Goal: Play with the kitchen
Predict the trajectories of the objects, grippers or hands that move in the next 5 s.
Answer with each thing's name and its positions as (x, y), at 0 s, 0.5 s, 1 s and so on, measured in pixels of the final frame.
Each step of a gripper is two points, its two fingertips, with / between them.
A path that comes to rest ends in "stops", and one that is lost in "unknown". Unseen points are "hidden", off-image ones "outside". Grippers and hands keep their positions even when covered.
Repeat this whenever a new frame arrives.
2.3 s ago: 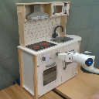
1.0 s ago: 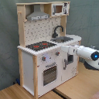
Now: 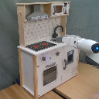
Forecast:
gripper: (64, 39)/(71, 41) (64, 32)/(71, 36) (65, 26)/(71, 32) (65, 24)/(71, 30) (65, 24)/(70, 31) (65, 25)/(69, 32) (64, 26)/(68, 33) (62, 27)/(65, 34) (61, 29)/(64, 36) (62, 33)/(64, 39) (64, 37)/(65, 42)

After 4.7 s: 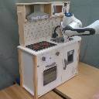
small steel pot: (60, 42) (60, 42) (60, 42) (60, 42) (60, 42) (60, 42) (60, 41) (59, 41) (57, 39) (54, 36) (52, 33)
gripper: (62, 35)/(64, 41) (63, 36)/(64, 41) (62, 35)/(62, 40) (60, 35)/(61, 40) (59, 36)/(59, 41) (59, 39)/(60, 43) (59, 41)/(60, 44) (59, 44)/(59, 44) (59, 41)/(59, 41) (58, 37)/(58, 37) (54, 36)/(54, 36)

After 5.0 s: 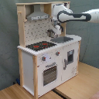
small steel pot: (52, 33) (47, 34) (44, 35) (41, 36) (38, 37) (36, 38) (34, 39) (36, 41) (36, 44) stops
gripper: (54, 36)/(54, 36) (51, 36)/(51, 36) (48, 38)/(48, 38) (45, 39)/(45, 39) (42, 40)/(42, 40) (40, 41)/(40, 41) (39, 41)/(39, 41) (42, 44)/(42, 44) (41, 46)/(41, 46) (38, 44)/(41, 46) (36, 41)/(42, 45)

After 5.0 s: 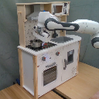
gripper: (36, 41)/(42, 45) (38, 35)/(43, 39) (40, 32)/(46, 36) (41, 32)/(47, 36) (42, 31)/(48, 36) (42, 29)/(49, 34) (41, 29)/(49, 34) (41, 31)/(49, 35) (40, 32)/(50, 36) (41, 34)/(50, 38) (40, 34)/(49, 38)

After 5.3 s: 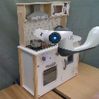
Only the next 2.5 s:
gripper: (40, 34)/(49, 38) (41, 35)/(50, 38) (42, 36)/(51, 39) (44, 36)/(52, 40) (45, 37)/(54, 40) (47, 37)/(55, 40)

